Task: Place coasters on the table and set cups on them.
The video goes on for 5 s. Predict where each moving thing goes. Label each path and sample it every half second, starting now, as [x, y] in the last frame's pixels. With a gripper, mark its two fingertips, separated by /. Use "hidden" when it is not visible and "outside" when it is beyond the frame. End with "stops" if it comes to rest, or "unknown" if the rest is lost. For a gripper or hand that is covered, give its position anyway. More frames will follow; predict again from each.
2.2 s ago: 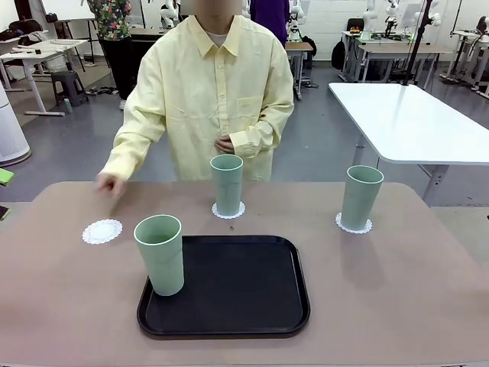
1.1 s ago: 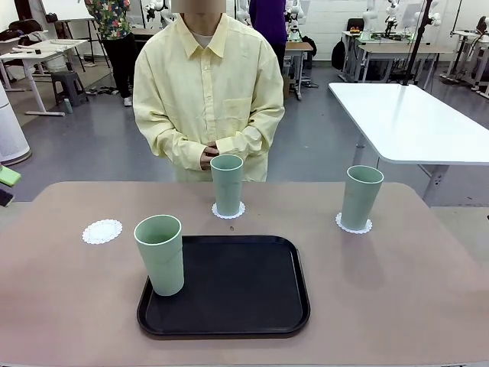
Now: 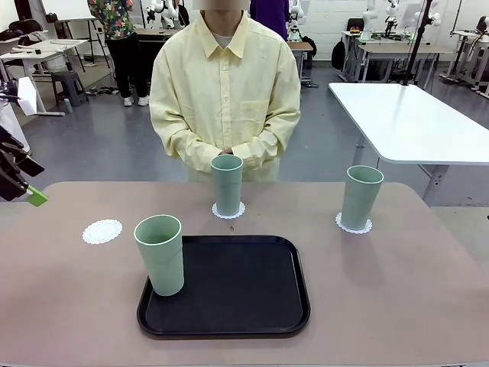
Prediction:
robot's left gripper: [41, 201]/[40, 174] [42, 201]/[41, 174] [49, 201]/[56, 178] [64, 202]/[73, 177] [82, 233]/[95, 207] [78, 250]/[96, 224] [79, 250]/[97, 224] [93, 269]/[113, 241] [115, 268]/[131, 239] [122, 275]/[140, 246] [133, 274]/[151, 245]

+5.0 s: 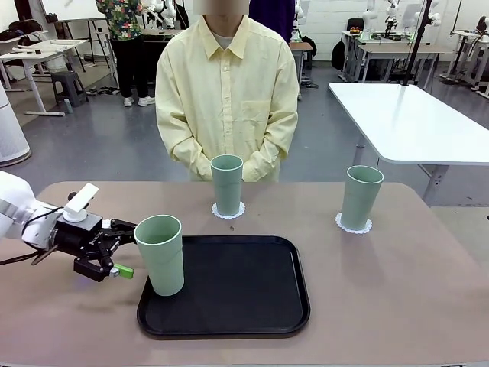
light green plastic cup: [161, 253] [162, 253] [162, 253] [163, 252] [164, 252] [167, 248] [159, 245] [128, 212] [98, 180] [69, 157] [51, 141]
robot's left gripper: [133, 274]/[151, 245] [138, 275]/[158, 246] [144, 278]/[164, 249] [153, 277]/[172, 249] [160, 287]/[179, 260] [179, 273]/[183, 267] [162, 278]/[178, 254] [117, 213]/[131, 193] [100, 209]/[114, 189] [90, 195]/[106, 177] [59, 168]/[75, 154]

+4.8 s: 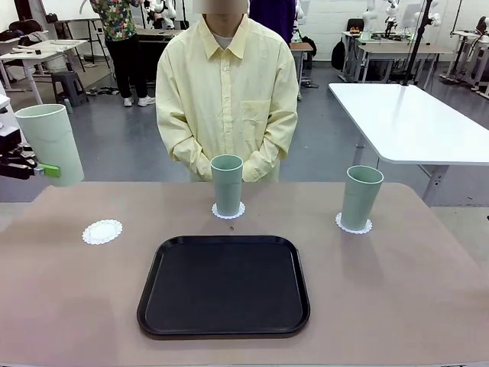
light green plastic cup: [52, 144] [52, 141] [55, 144] [64, 156] [79, 177] [86, 189] [87, 195] [88, 200] [90, 203] [91, 206] [91, 208]
robot's left gripper: [60, 172]/[77, 157] [60, 168]/[75, 153] [61, 169]/[77, 155] [72, 184]/[86, 170] [90, 206]/[102, 190] [92, 219]/[104, 204] [91, 223]/[104, 208] [93, 226]/[106, 210] [96, 230]/[109, 213] [97, 232]/[110, 214] [96, 234]/[110, 216]

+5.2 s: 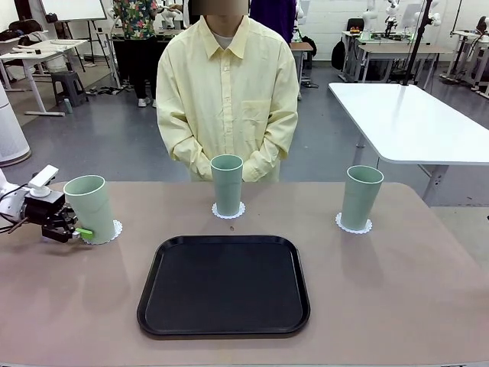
robot's left gripper: [92, 236]/[109, 215] [85, 236]/[102, 215] [72, 236]/[91, 214] [71, 236]/[88, 214] [60, 230]/[70, 208] [42, 231]/[38, 212] [31, 217]/[20, 199] [3, 212]/outside [2, 207]/outside [2, 209]/outside outside

